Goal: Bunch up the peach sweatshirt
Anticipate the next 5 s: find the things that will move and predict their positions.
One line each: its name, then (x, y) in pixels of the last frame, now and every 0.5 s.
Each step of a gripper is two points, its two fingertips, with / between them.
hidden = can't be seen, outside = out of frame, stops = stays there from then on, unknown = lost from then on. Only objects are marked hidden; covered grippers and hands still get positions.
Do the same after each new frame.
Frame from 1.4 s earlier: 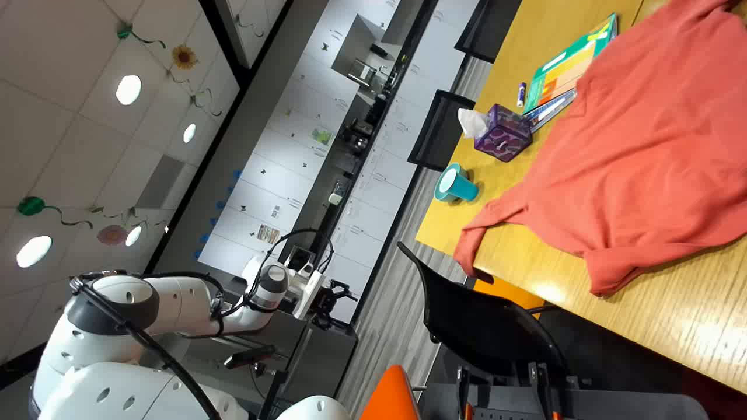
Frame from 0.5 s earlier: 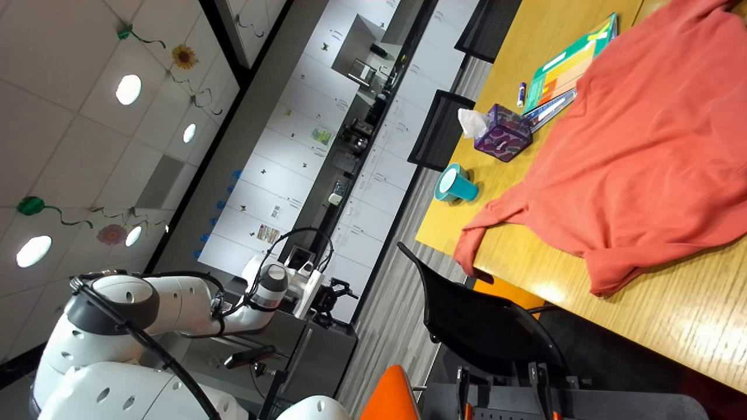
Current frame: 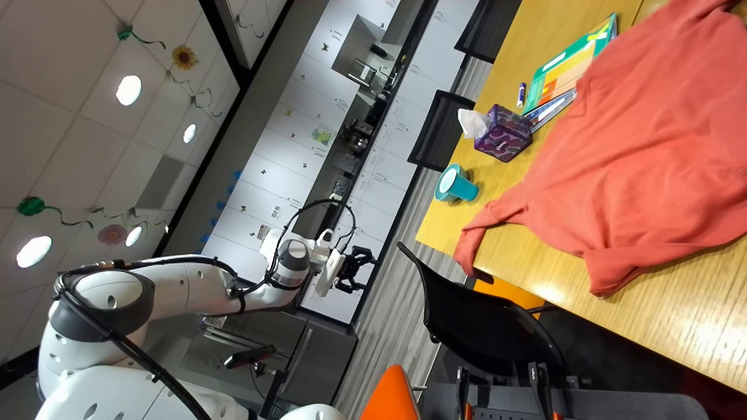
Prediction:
gripper: (378, 265)/(366, 288) (393, 252)/(382, 272) (397, 244)/(386, 263) (434, 207)/(418, 220) (448, 201)/(430, 212) (459, 181)/(440, 183) (501, 158)/(482, 149) (533, 172)/(518, 154) (538, 172)/(525, 152) (569, 161)/(558, 136) (586, 169)/(577, 141)

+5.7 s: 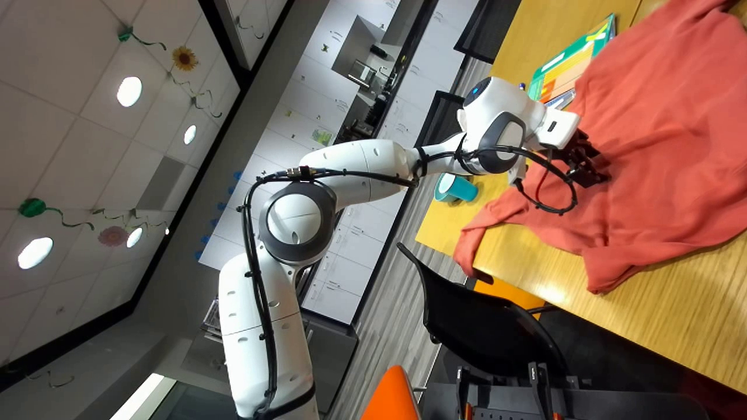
peach sweatshirt: (645, 156) (643, 151) (643, 151) (638, 154) (609, 153) (553, 144) (505, 141) (485, 133) (499, 145) (549, 178) (598, 192)
gripper: (607, 180)/(601, 158) (604, 167)/(602, 161) (598, 164)/(597, 161) (567, 143)/(566, 139) (517, 115)/(515, 111) (444, 87)/(442, 83) (385, 84)/(384, 81) (355, 68)/(353, 64) (353, 78)/(351, 74) (428, 128)/(427, 125) (496, 148)/(494, 142)

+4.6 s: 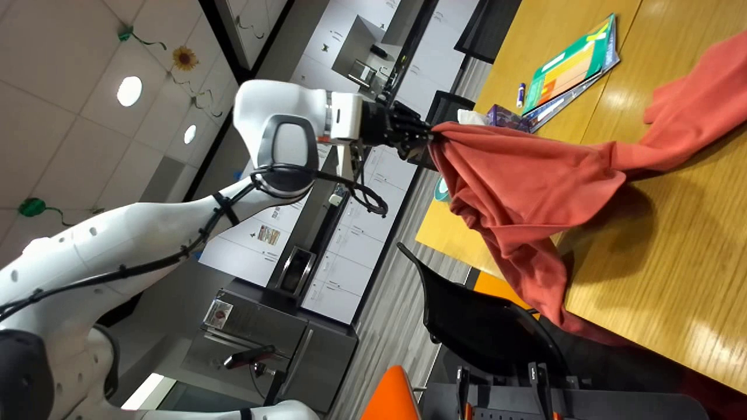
peach sweatshirt: (561, 184) (607, 194) (616, 196) (616, 196) (616, 196) (616, 196) (616, 196) (616, 196) (616, 196) (615, 193) (619, 183)
gripper: (443, 136)/(442, 133) (505, 151)/(502, 141) (511, 189)/(503, 165) (498, 228)/(486, 207) (500, 243)/(486, 225) (506, 255)/(492, 240) (524, 261)/(505, 250) (530, 255)/(510, 247) (527, 251)/(519, 248) (526, 232)/(525, 231) (511, 172)/(510, 171)

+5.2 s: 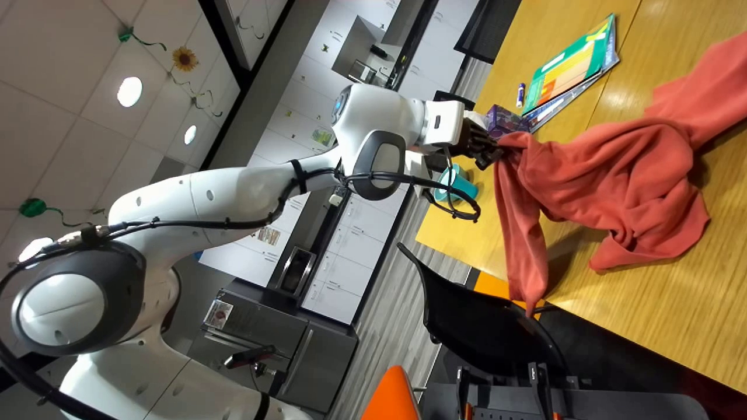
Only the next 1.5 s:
gripper: (509, 152)/(508, 150) (516, 124)/(516, 121) (515, 146)/(514, 124) (489, 204)/(483, 173)

